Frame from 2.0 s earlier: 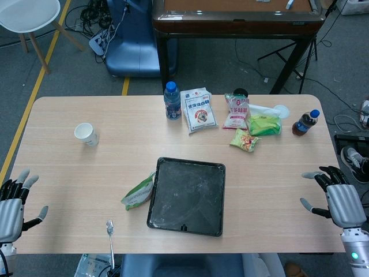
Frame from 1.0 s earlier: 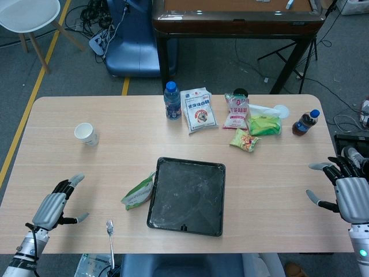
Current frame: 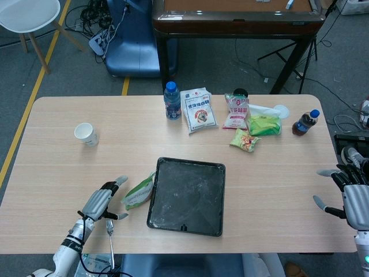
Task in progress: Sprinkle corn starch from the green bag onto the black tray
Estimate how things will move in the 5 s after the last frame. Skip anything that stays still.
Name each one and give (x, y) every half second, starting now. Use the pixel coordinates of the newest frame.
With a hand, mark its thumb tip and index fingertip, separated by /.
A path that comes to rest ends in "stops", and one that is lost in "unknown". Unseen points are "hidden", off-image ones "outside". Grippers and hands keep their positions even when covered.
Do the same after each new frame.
green corn starch bag: (140, 193) (140, 193) (140, 193) (139, 192) (132, 186) (134, 188) (145, 195) (149, 195) (146, 195) (146, 200) (145, 195)
left hand: (127, 215)/(127, 178) (135, 209)/(135, 174) (140, 205)/(137, 176) (139, 204)/(136, 183) (135, 199)/(133, 179) (132, 198)/(136, 180) (136, 201)/(146, 187) (140, 195)/(149, 185) (135, 192)/(143, 178) (134, 195)/(136, 184) (134, 192)/(135, 181)

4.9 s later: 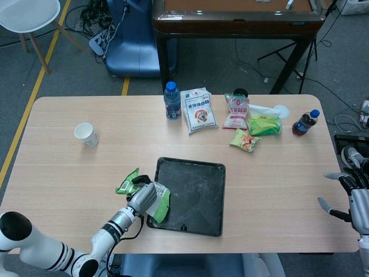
green corn starch bag: (145, 195) (145, 195) (146, 195) (145, 195) (149, 195) (156, 189) (144, 181) (137, 180) (141, 183) (139, 188) (138, 191)
left hand: (134, 192)/(135, 181) (134, 193)/(135, 182) (135, 193)/(137, 183) (134, 194)/(136, 184) (137, 193)/(137, 183) (145, 193)/(151, 179) (138, 193)/(144, 176) (136, 190)/(140, 173) (140, 194)/(142, 176) (138, 200)/(142, 178) (135, 203)/(143, 174)

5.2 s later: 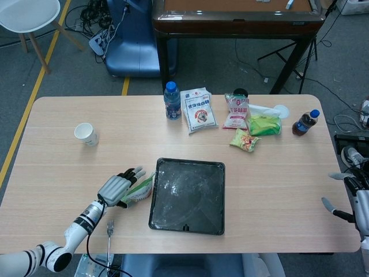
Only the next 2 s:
left hand: (134, 203)/(145, 172) (127, 206)/(138, 174) (117, 207)/(127, 172) (86, 203)/(87, 167) (60, 202)/(50, 167)
right hand: (322, 198)/(328, 175) (321, 198)/(327, 175) (321, 197)/(326, 174) (316, 197)/(321, 174) (304, 200)/(305, 176)

